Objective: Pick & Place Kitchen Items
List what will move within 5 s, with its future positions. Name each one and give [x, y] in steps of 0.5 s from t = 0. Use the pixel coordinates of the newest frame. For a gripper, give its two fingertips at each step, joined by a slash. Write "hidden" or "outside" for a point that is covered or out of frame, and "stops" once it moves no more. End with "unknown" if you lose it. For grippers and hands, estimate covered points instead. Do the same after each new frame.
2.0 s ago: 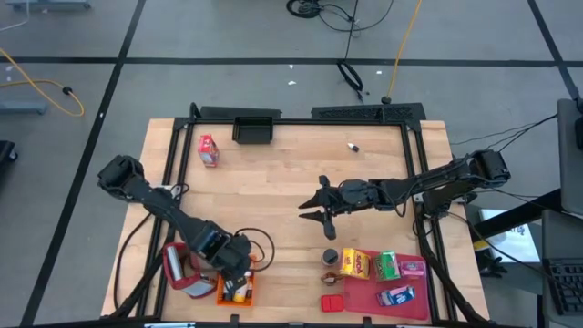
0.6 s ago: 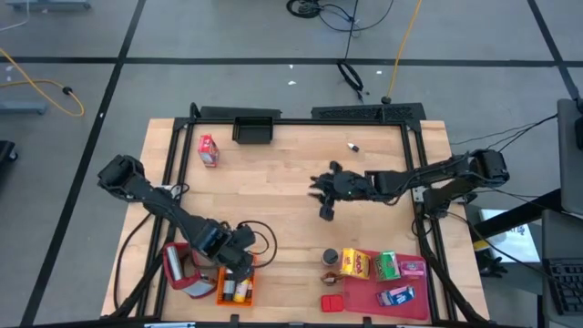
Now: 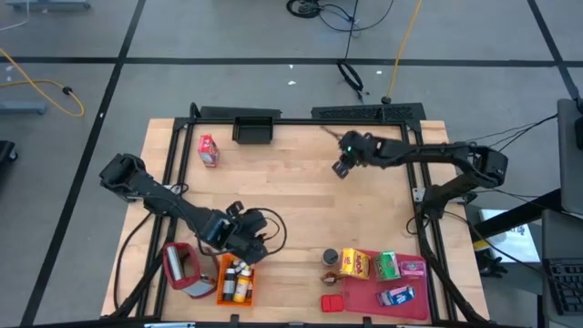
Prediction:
small dark bottle with white cap: hidden hidden hidden hidden hidden hidden hidden hidden hidden [325, 174] [322, 200]
robot's left gripper: [260, 223]/[265, 234] [265, 220]/[271, 231] [265, 220]/[271, 231] [267, 220]/[272, 231] [267, 221]/[273, 232] [267, 221]/[273, 232] [267, 221]/[273, 232] [268, 221]/[273, 232] [268, 221]/[273, 232] [270, 221]/[275, 233] [289, 222]/[292, 235]
robot's right gripper: [340, 158]/[343, 154] [351, 147]/[355, 144] [352, 146]/[358, 141] [351, 146]/[358, 141] [350, 148]/[357, 142] [350, 149]/[357, 143] [350, 150]/[357, 144] [351, 150]/[357, 146] [353, 145]/[355, 144] [331, 164]/[332, 162] [315, 215]/[314, 213]

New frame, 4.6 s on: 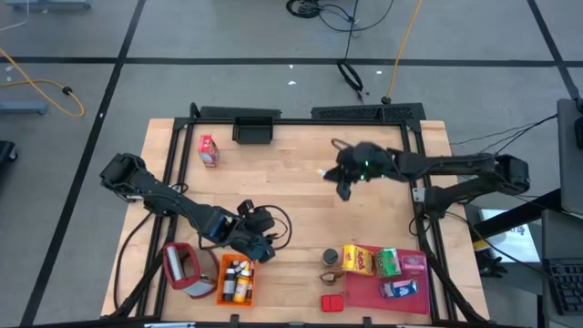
small dark bottle with white cap: [325, 174] [322, 206] [318, 232] [315, 234] [314, 234] [314, 235] [310, 237] [287, 246] [260, 264] hidden hidden
robot's left gripper: [272, 222]/[277, 233] [294, 223]/[297, 236] [305, 218]/[307, 233] [310, 226]/[309, 241] [310, 229]/[309, 245] [314, 232]/[313, 240] [312, 235]/[312, 238] [283, 247]/[283, 250] [247, 266]/[247, 269] [235, 264]/[238, 269] [236, 260]/[241, 270]
robot's right gripper: [326, 174]/[326, 172] [315, 223]/[315, 220] [317, 235]/[316, 232] [313, 239]/[312, 236] [311, 236]/[310, 233] [312, 236]/[311, 233] [312, 237]/[311, 233] [315, 241]/[312, 232] [315, 241]/[312, 231] [316, 241]/[313, 232] [320, 242]/[318, 233]

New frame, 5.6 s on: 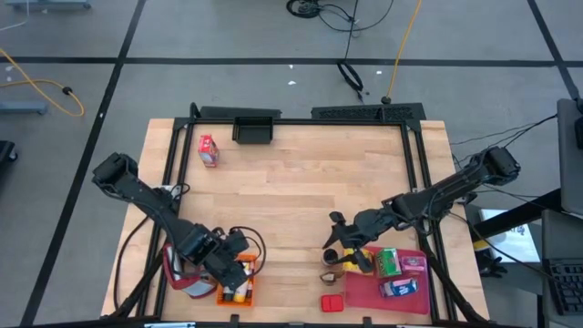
purple bottle with dark cap: [330, 258] [330, 258] [330, 258] [328, 255] [320, 239] [312, 223] [305, 210] [299, 209] [295, 206] [292, 199] [286, 182]
robot's left gripper: [238, 256]/[243, 267] [238, 256]/[244, 266] [238, 256]/[244, 267] [238, 256]/[244, 267] [239, 255]/[244, 266] [241, 252]/[246, 263] [247, 240]/[253, 251] [278, 211]/[283, 223] [290, 199]/[295, 213] [295, 198]/[298, 205] [284, 181]/[288, 188]
robot's right gripper: [331, 265]/[323, 250] [331, 260]/[325, 245] [333, 262]/[328, 248] [333, 267]/[328, 252] [329, 261]/[326, 248] [322, 244]/[319, 231] [308, 212]/[307, 199] [302, 211]/[301, 198] [299, 212]/[298, 199] [298, 210]/[297, 196] [304, 201]/[305, 185]

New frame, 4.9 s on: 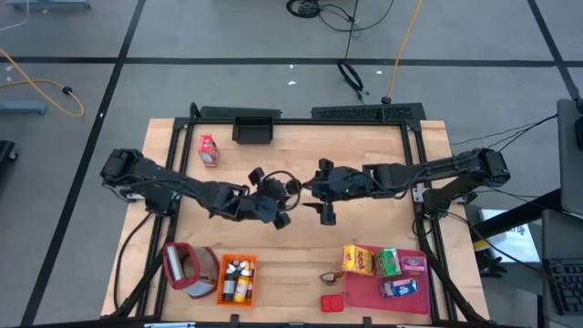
purple bottle with dark cap: [289, 190] [274, 152] hidden hidden hidden [249, 130] stops
robot's left gripper: [288, 186]/[292, 194] [270, 153]/[276, 159] [262, 127]/[269, 130] [252, 121]/[259, 123] [246, 120]/[253, 121] [243, 120]/[257, 122] [243, 114]/[258, 116] [230, 123]/[245, 126] [211, 138]/[227, 141] [203, 142]/[219, 145] [196, 147]/[213, 149]
robot's right gripper: [302, 204]/[302, 188] [309, 207]/[310, 192] [317, 226]/[316, 211] [316, 231]/[315, 216] stops

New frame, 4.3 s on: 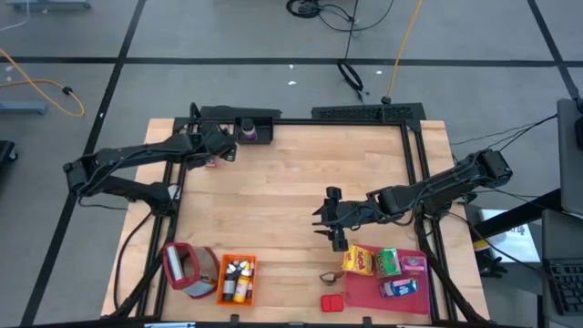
red and pink carton: [208, 150] [208, 151] [209, 152] [211, 153] [222, 163] [247, 181] [270, 200] [293, 219] [300, 220] stops
robot's left gripper: [206, 141]/[222, 145] [196, 145]/[212, 148] [200, 147]/[214, 150] [205, 148]/[208, 149] [214, 156]/[217, 157] [245, 178]/[246, 182] [268, 210]/[268, 214] [285, 214]/[285, 218] [296, 219]/[296, 223] [294, 216]/[295, 220] [286, 213]/[286, 218]
robot's right gripper: [314, 231]/[312, 216] [314, 231]/[312, 216] [314, 231]/[312, 216] [314, 231]/[312, 216] [314, 231]/[312, 215] [312, 230]/[311, 215] [300, 213]/[302, 198] [298, 220]/[299, 204] [298, 220]/[298, 205] [299, 219]/[299, 215] [299, 220]/[298, 216]

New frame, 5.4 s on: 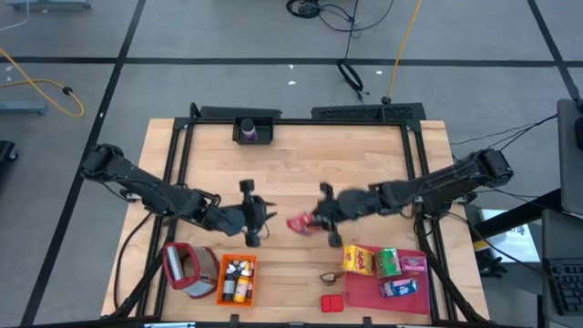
red and pink carton: [304, 224] [327, 251] [349, 279] [358, 290] [359, 292] [358, 292] [359, 292] [360, 292] [361, 292] [362, 292] hidden
robot's left gripper: [278, 205]/[279, 212] [268, 193]/[272, 206] stops
robot's right gripper: [302, 224]/[302, 220] [323, 262]/[322, 257] [352, 285]/[351, 280] [360, 295]/[360, 290] [359, 293]/[359, 289] [358, 292]/[359, 288] [359, 297]/[360, 286] [361, 299]/[361, 287] [360, 305]/[360, 287] [351, 296]/[350, 278] [333, 284]/[330, 267]

